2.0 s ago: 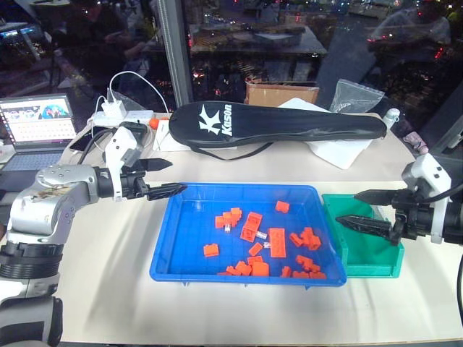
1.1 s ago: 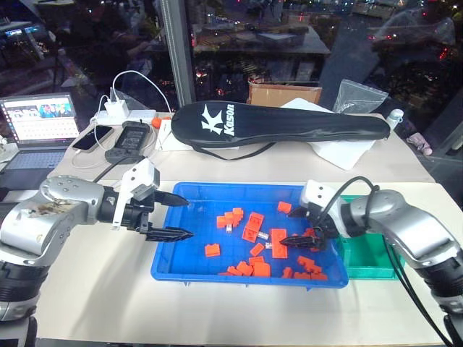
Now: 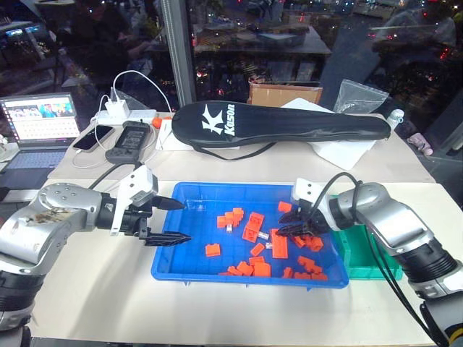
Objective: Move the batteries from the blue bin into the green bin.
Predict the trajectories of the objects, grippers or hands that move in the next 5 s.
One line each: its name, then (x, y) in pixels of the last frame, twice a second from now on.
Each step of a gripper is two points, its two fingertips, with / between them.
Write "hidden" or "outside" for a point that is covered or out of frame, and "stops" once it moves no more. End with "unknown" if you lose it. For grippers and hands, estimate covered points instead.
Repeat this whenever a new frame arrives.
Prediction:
white AA battery: (275, 247) (275, 247) (275, 258) (275, 260) (275, 260) (273, 259) (280, 255) (310, 247) (341, 238) (347, 239) hidden
long orange brick: (279, 243) (279, 243) (279, 240) (288, 212) (305, 215) hidden (306, 215) (305, 214) (304, 214) (301, 214) (306, 215)
left gripper: (185, 207)/(191, 238) (186, 209)/(192, 240) (184, 208)/(191, 239) (183, 207)/(190, 238) (183, 207)/(190, 238) (181, 208)/(188, 239) (182, 206)/(189, 237) (192, 203)/(196, 234) (201, 201)/(204, 231) stops
right gripper: (278, 221)/(276, 233) (278, 223)/(276, 231) (279, 225)/(277, 229) (289, 195)/(287, 203) (297, 199)/(294, 221) (276, 237)/(281, 257) (279, 250)/(281, 258) (309, 241)/(309, 247) (338, 233)/(337, 236) (325, 170)/(317, 200) (260, 199)/(248, 222)

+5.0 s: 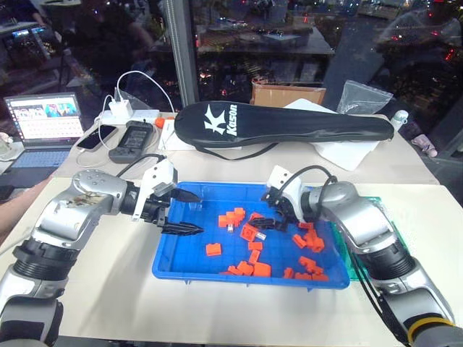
white AA battery: hidden hidden hidden (352, 243) (353, 243) (354, 243) hidden (362, 248) (352, 242) (353, 242) (347, 241)
white AA battery: (258, 234) (258, 234) (260, 229) (262, 223) (269, 214) (271, 212) (270, 210) hidden (373, 221) (353, 231) (344, 232)
chunky orange brick stack: (252, 227) (252, 227) (264, 219) (276, 210) (288, 227) (288, 227) (287, 229) (294, 231) (287, 229) (287, 230) (282, 229)
small orange brick: hidden hidden hidden (282, 208) (282, 208) (284, 209) hidden (296, 215) (288, 212) (289, 212) (283, 211)
green bin: (366, 237) (366, 237) (365, 237) (364, 236) (367, 238) (367, 238) (367, 237) (375, 242) (367, 237) (368, 237) (361, 235)
left gripper: (201, 200)/(204, 230) (200, 187)/(206, 215) (199, 188)/(205, 217) (198, 189)/(205, 219) (198, 189)/(205, 218) (197, 192)/(204, 221) (194, 192)/(202, 221) (210, 180)/(217, 209) (234, 166)/(241, 196) (223, 170)/(230, 199) (196, 182)/(201, 211)
right gripper: (260, 199)/(248, 222) (263, 208)/(253, 218) (272, 203)/(265, 210) (280, 199)/(277, 202) (303, 198)/(288, 214) (275, 202)/(262, 216) (265, 207)/(261, 212) (338, 175)/(335, 179) (368, 219)/(364, 223) (348, 211)/(342, 221) (322, 151)/(308, 182)

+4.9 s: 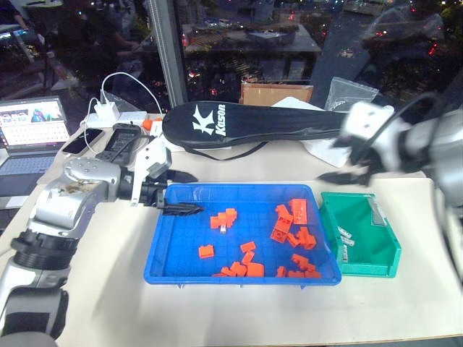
white AA battery: (347, 241) hidden hidden (355, 246) (352, 244) (352, 244) hidden hidden hidden (352, 243) (354, 245)
white AA battery: (344, 232) hidden hidden (352, 236) (349, 235) (349, 234) hidden hidden hidden (349, 234) (351, 237)
white AA battery: (224, 225) (227, 224) (230, 224) (230, 223) (228, 224) (227, 224) (230, 223) (229, 223) (290, 220) (365, 218) (361, 224)
stepped orange brick cluster: (224, 218) (227, 218) (231, 218) (257, 201) (274, 203) (273, 212) stops
green bin: (360, 234) (365, 237) stops
left gripper: (198, 180)/(203, 209) (188, 191)/(194, 220) (178, 201)/(185, 232) (186, 197)/(193, 227) (196, 196)/(203, 226) (194, 199)/(202, 228) (185, 198)/(193, 227) (185, 202)/(193, 232) (206, 191)/(212, 221) (232, 176)/(236, 206) (223, 165)/(231, 193)
right gripper: (331, 145)/(316, 178) (284, 176)/(273, 199) (236, 206)/(230, 220) (265, 191)/(257, 204) (282, 186)/(273, 202) (267, 177)/(261, 204) (231, 208)/(226, 232) (231, 212)/(225, 231) (293, 211)/(284, 228) (370, 208)/(358, 226) (374, 200)/(357, 222)

